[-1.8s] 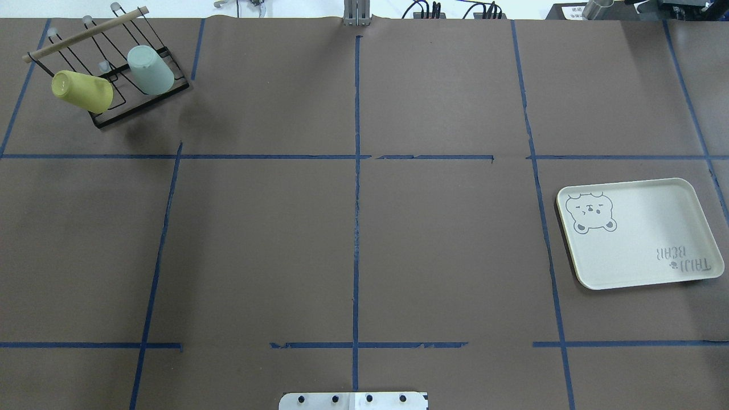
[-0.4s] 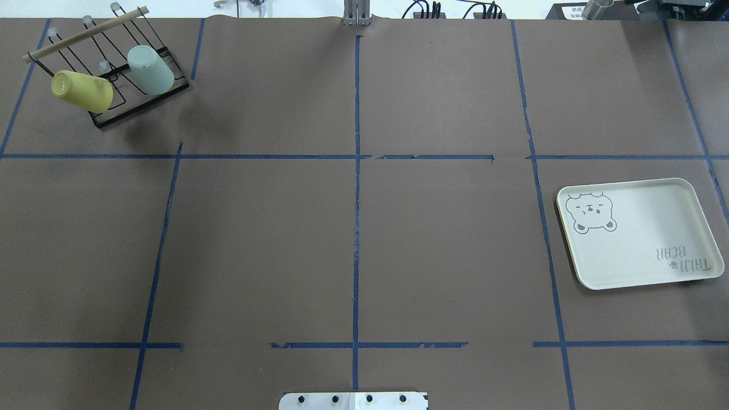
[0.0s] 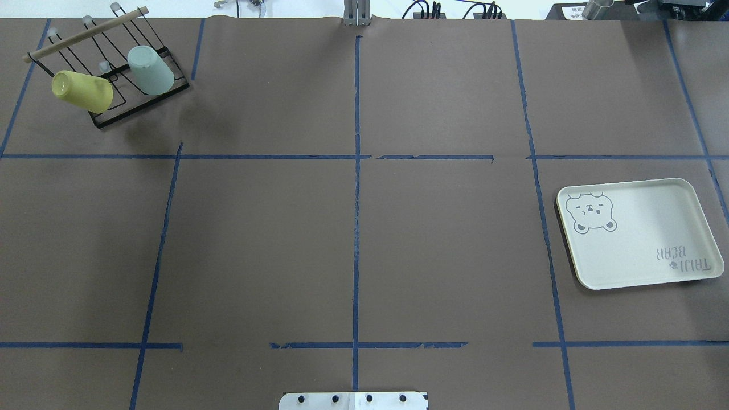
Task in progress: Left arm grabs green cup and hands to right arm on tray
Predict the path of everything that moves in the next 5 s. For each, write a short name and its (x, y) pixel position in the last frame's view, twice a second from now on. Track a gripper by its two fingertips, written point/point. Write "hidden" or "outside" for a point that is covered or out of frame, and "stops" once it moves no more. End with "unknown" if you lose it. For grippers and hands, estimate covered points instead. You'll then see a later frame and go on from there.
pale green cup: (150, 69) (150, 69) (150, 69) (150, 69) (151, 70) (152, 71) (153, 71) (150, 63) (141, 51) (135, 42) (155, 55)
robot's left gripper: outside outside/(24, 41) (84, 27)/(136, 29) (114, 34)/(160, 34) (125, 50)/(169, 50) (129, 57)/(172, 58) (135, 58)/(169, 59) (134, 53)/(166, 53) (121, 34)/(154, 35) (100, 17)/(136, 15) (128, 42)/(158, 28)

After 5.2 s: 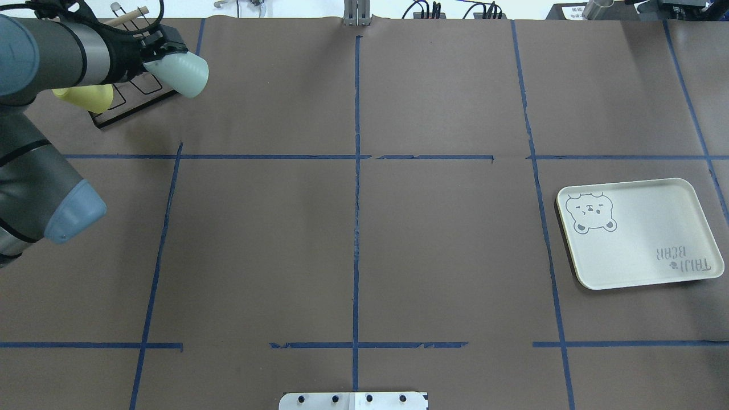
pale green cup: (178, 72) (231, 105) (286, 142) (318, 173) (332, 191) (334, 194) (336, 196) stops
robot's left gripper: (156, 64)/(183, 47) (219, 106)/(238, 82) (274, 145)/(286, 115) (313, 177)/(320, 145) (326, 192)/(331, 160) (331, 196)/(337, 165) stops
robot's right gripper: outside (643, 137)/(670, 149) (558, 139)/(572, 158) (478, 152)/(486, 173) (412, 177)/(422, 198) (384, 181)/(394, 205) (370, 172)/(380, 199) (355, 165)/(367, 192) (349, 158)/(360, 186) (345, 159)/(356, 185) (339, 167)/(347, 184)

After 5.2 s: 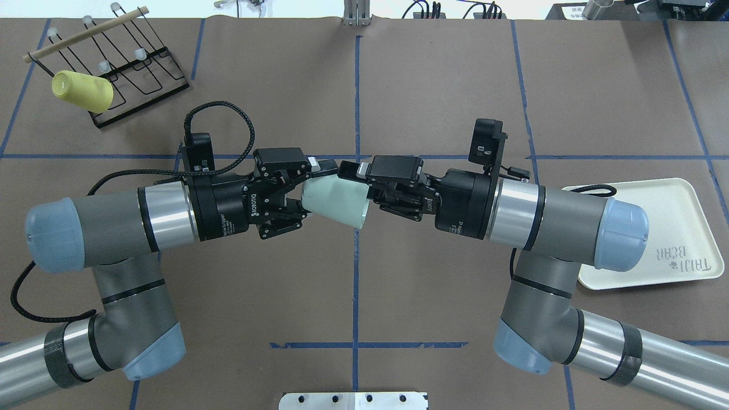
pale green cup: (337, 199) (337, 200) (338, 200) (342, 197) (349, 191) (355, 186) (441, 159) (572, 143) (653, 145) (700, 159) (694, 180)
robot's left gripper: (333, 197)/(338, 166) (333, 197)/(338, 166) (335, 198)/(340, 167) (330, 199)/(338, 155) (319, 175)/(332, 133) (278, 140)/(300, 103) (205, 127)/(243, 106) (76, 106)/(129, 110) outside outside outside
robot's right gripper: (338, 170)/(345, 184) (337, 174)/(342, 185) (338, 178)/(340, 182) (338, 181)/(339, 182) (338, 181)/(339, 182) (355, 166)/(356, 167) (416, 150)/(417, 151) (546, 148)/(548, 147) (658, 155)/(660, 155) (686, 168)/(688, 167) (670, 187)/(672, 187)

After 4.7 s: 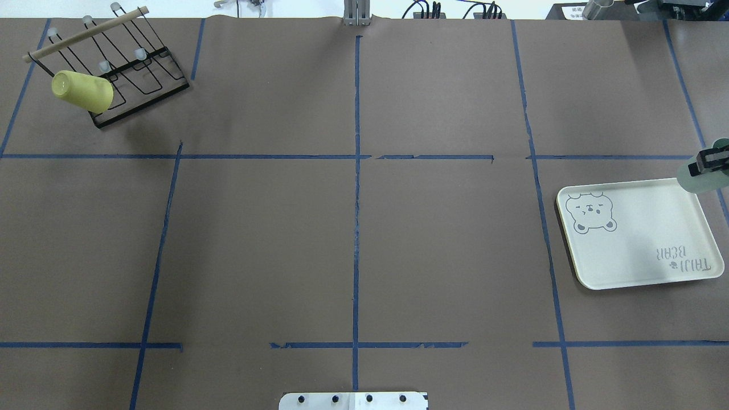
pale green cup: (711, 167) (686, 185) (662, 205) (649, 212) stops
robot's right gripper: (688, 171)/(690, 171) (653, 196)/(655, 196) (633, 213)/(635, 213) (617, 218)/(639, 216) (636, 210)/(679, 206) outside outside outside stops

